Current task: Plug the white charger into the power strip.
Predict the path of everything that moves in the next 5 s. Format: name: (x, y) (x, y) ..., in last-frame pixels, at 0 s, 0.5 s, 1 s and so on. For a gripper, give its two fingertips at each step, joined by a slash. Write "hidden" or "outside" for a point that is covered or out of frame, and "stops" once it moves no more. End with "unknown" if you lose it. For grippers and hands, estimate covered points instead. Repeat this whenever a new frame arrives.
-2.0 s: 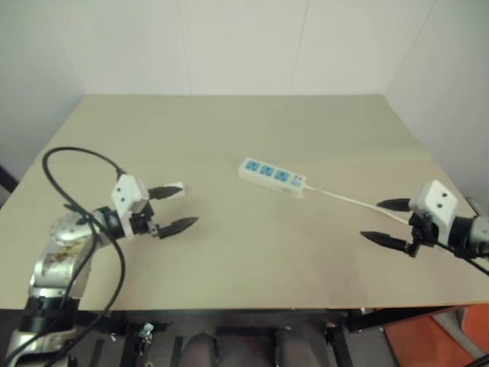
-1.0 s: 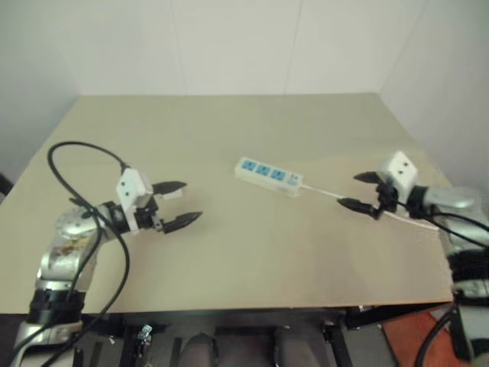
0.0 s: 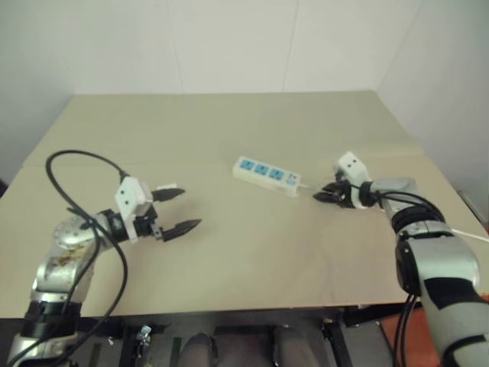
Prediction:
white power strip with blue sockets: (268, 177) (265, 174) (283, 196) (282, 195) (281, 194) (281, 194) (281, 194) (281, 194) (277, 195) (262, 208) (246, 222)
left gripper: (186, 190)/(202, 220) (186, 191)/(202, 220) (187, 194)/(203, 223) (190, 197)/(205, 226) (190, 198)/(205, 226) (190, 197)/(205, 226) (190, 197)/(205, 225) (192, 196)/(207, 225) (190, 194)/(205, 221) (179, 180)/(192, 207) (168, 167)/(180, 192)
right gripper: (321, 189)/(313, 196) (312, 197)/(310, 199) (335, 223)/(332, 226) (337, 211)/(325, 226) (335, 199)/(318, 220) (324, 199)/(306, 217) (313, 198)/(294, 214) (306, 197)/(287, 211) (304, 199)/(285, 212) (289, 206)/(276, 225) (275, 213)/(267, 237)

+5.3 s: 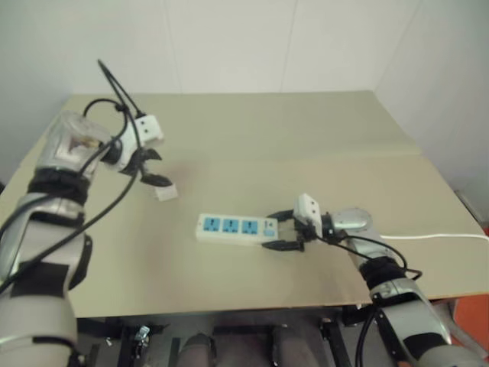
white power strip with blue sockets: (237, 229) (238, 228) (239, 226) (240, 229) (241, 232) (244, 236) stops
white charger: (167, 192) (167, 192) (167, 192) (176, 182) (189, 171) (200, 161) (214, 190) (237, 207) (254, 222) (260, 228) (261, 227)
left gripper: (162, 159)/(173, 183) (171, 167)/(179, 192) (176, 179)/(183, 203) (185, 171)/(191, 192) (198, 160)/(202, 175) (208, 150)/(212, 160) (221, 177)/(227, 187) (245, 195)/(248, 205) (263, 209)/(265, 221) (269, 215)/(271, 227) (269, 215)/(272, 227)
right gripper: (266, 217)/(261, 245) (267, 217)/(261, 244) (268, 217)/(261, 244) (269, 219)/(263, 246) (270, 221)/(265, 249) stops

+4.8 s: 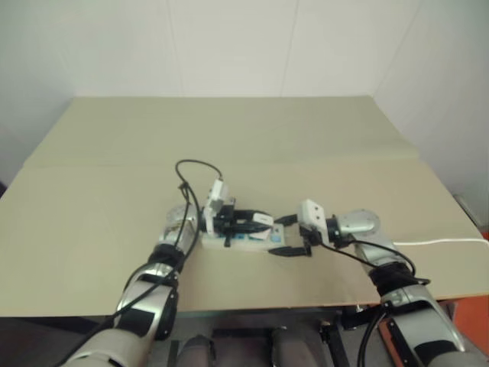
white charger: (261, 226) (260, 227) (257, 228) (250, 228) (251, 230) (251, 233) (252, 233) (254, 234) (255, 234) (258, 234) (260, 234)
left gripper: (270, 214)/(272, 226) (268, 216)/(270, 228) (265, 217)/(266, 230) (256, 217)/(259, 230) (256, 219)/(259, 232) (257, 221)/(260, 235) (254, 220)/(257, 237) (241, 215)/(241, 244) (220, 218)/(220, 247) (173, 222)/(176, 254) (159, 221)/(162, 254)
right gripper: (271, 222)/(267, 251) (270, 222)/(266, 251) (268, 222)/(265, 251) (265, 222)/(262, 251) (265, 223)/(262, 251) (266, 223)/(262, 252) (266, 224)/(263, 252) (268, 225)/(264, 253) (272, 226)/(269, 254) (298, 224)/(300, 255) (324, 222)/(325, 255)

